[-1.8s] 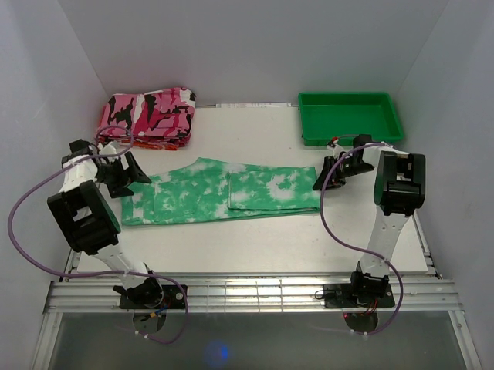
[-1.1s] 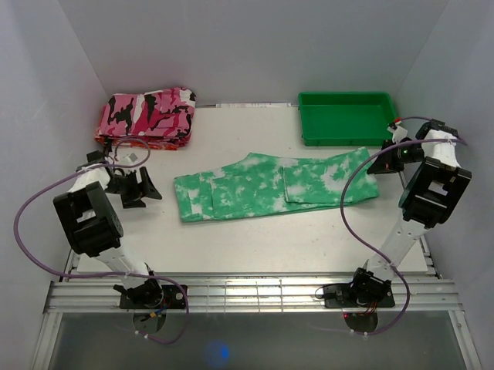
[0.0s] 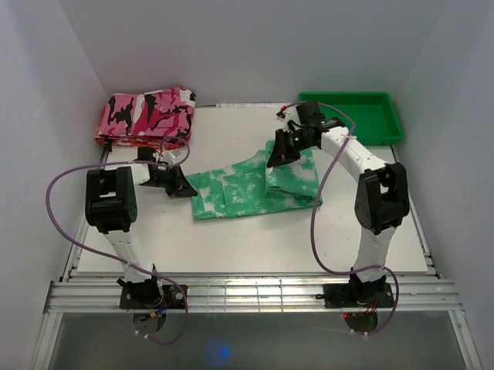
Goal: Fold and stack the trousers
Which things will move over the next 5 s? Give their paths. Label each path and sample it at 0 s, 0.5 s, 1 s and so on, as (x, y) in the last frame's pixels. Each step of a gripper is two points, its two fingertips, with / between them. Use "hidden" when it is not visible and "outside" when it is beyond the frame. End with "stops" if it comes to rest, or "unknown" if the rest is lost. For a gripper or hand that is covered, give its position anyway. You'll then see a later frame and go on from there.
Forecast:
robot's left gripper: (198, 194)/(198, 194) (211, 196)/(211, 196) (211, 195)/(211, 195) (212, 195)/(212, 195) (212, 195)/(212, 195) (212, 195)/(212, 195) (212, 194)/(212, 194) (205, 197)/(209, 194) (186, 187)/(199, 179) (222, 185)/(230, 183) (222, 193)/(224, 191)
robot's right gripper: (268, 166)/(268, 166) (244, 172)/(244, 172) (231, 180)/(231, 180) (225, 183)/(225, 183) (220, 186)/(220, 186) (213, 189)/(213, 189) (211, 193)/(211, 193) (203, 192)/(214, 194) (226, 153)/(243, 155) (296, 183)/(316, 181) (288, 194)/(307, 198)

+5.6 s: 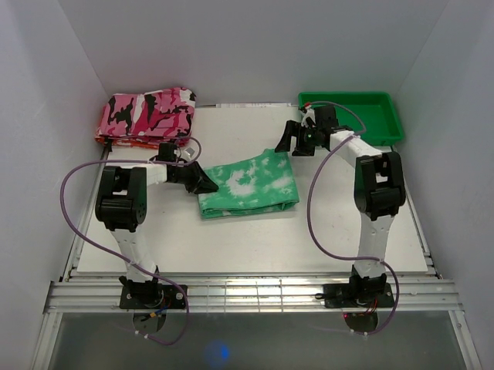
green tie-dye trousers: (250, 185) (251, 186) (250, 189) (249, 188) (249, 187) (243, 178) (242, 175) stops
robot's left gripper: (216, 189)/(217, 187) (219, 195)/(220, 192) (217, 205)/(218, 202) (215, 200)/(216, 197) (215, 198)/(216, 195) (214, 196)/(215, 195) (214, 193)/(214, 192) (214, 194)/(214, 193) (214, 195)/(214, 194) (213, 198)/(213, 197) (212, 198)/(212, 198)
robot's right gripper: (276, 151)/(292, 155) (291, 180)/(305, 190) (283, 203)/(297, 214) (270, 156)/(281, 166) (276, 169)/(288, 176) (267, 155)/(269, 156) (281, 142)/(294, 151) (273, 169)/(281, 185) (264, 164)/(270, 182) (267, 154)/(272, 172) (291, 151)/(296, 169)

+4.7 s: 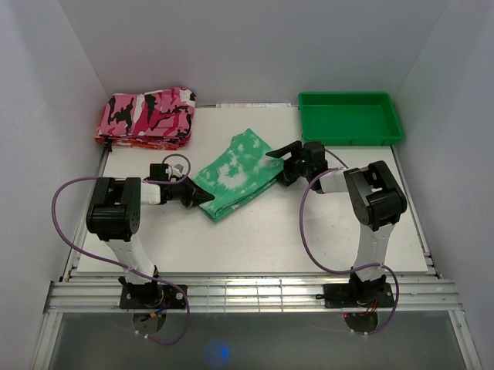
green tie-dye trousers: (239, 175) (240, 175) (244, 178) (238, 181) (226, 179) (226, 179) (226, 177) (226, 174) (224, 171) stops
robot's left gripper: (213, 198)/(213, 198) (212, 198)/(212, 198) (211, 198)/(211, 198) (198, 187)/(210, 186) (164, 148)/(179, 147) (205, 159)/(206, 158) (200, 162)/(205, 158) (196, 192)/(199, 187) (179, 176)/(188, 169) (135, 150)/(152, 140) (140, 177)/(155, 163)
robot's right gripper: (268, 154)/(273, 172) (293, 151)/(298, 169) (281, 115)/(292, 118) (261, 167)/(270, 172) (263, 157)/(273, 162) (252, 158)/(256, 160) (252, 153)/(259, 155) (247, 194)/(254, 198) (255, 175)/(268, 173) (198, 197)/(201, 173) (206, 196)/(207, 181)

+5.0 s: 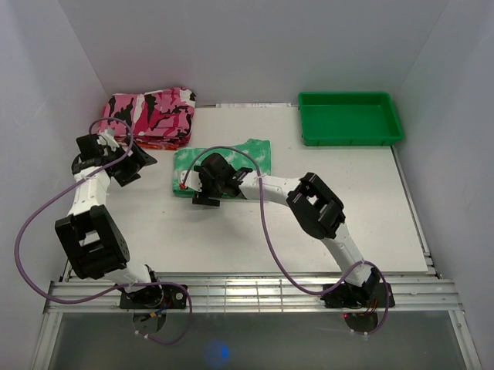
green tie-dye trousers: (223, 170) (223, 170) (223, 170) (224, 170) (225, 171) (225, 173) (226, 173) (226, 173) (227, 172) (228, 163) (191, 114)
robot's left gripper: (140, 175)/(155, 161) (151, 189)/(163, 173) (170, 191)/(180, 174) (181, 192)/(188, 174) (188, 185)/(190, 180) (189, 191)/(191, 186) (191, 192)/(192, 187) (191, 192)/(192, 187) (190, 190)/(192, 185) (186, 155)/(192, 154) (128, 106)/(134, 105)
robot's right gripper: (205, 200)/(206, 180) (204, 186)/(204, 185) (206, 189)/(206, 187) (205, 181)/(205, 179) (206, 187)/(208, 182) (251, 162)/(267, 155) (271, 198)/(287, 207) (261, 190)/(273, 202) (263, 194)/(263, 194) (259, 163)/(260, 163) (213, 110)/(214, 109)

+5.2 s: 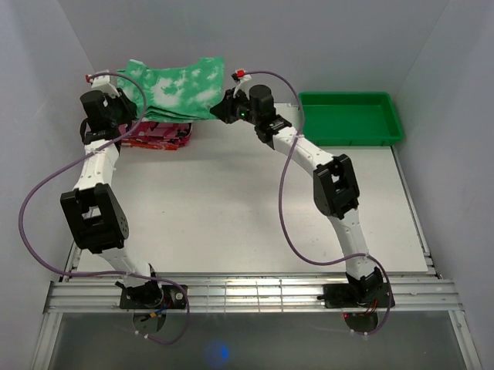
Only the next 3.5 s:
green tie-dye trousers: (171, 92) (157, 115) (149, 114) stops
robot's left gripper: (128, 106)/(134, 105) (112, 122)/(117, 120) (107, 110)/(111, 108) (99, 117)/(105, 115) (82, 124)/(101, 117) (104, 93)/(115, 92) (125, 133)/(136, 131) (127, 138)/(146, 135)
robot's right gripper: (213, 110)/(214, 109) (188, 134)/(189, 134) (186, 129)/(193, 125) (222, 108)/(241, 102) (222, 99)/(240, 91) (235, 109)/(252, 101) (244, 110)/(262, 101) (271, 105)/(291, 98)

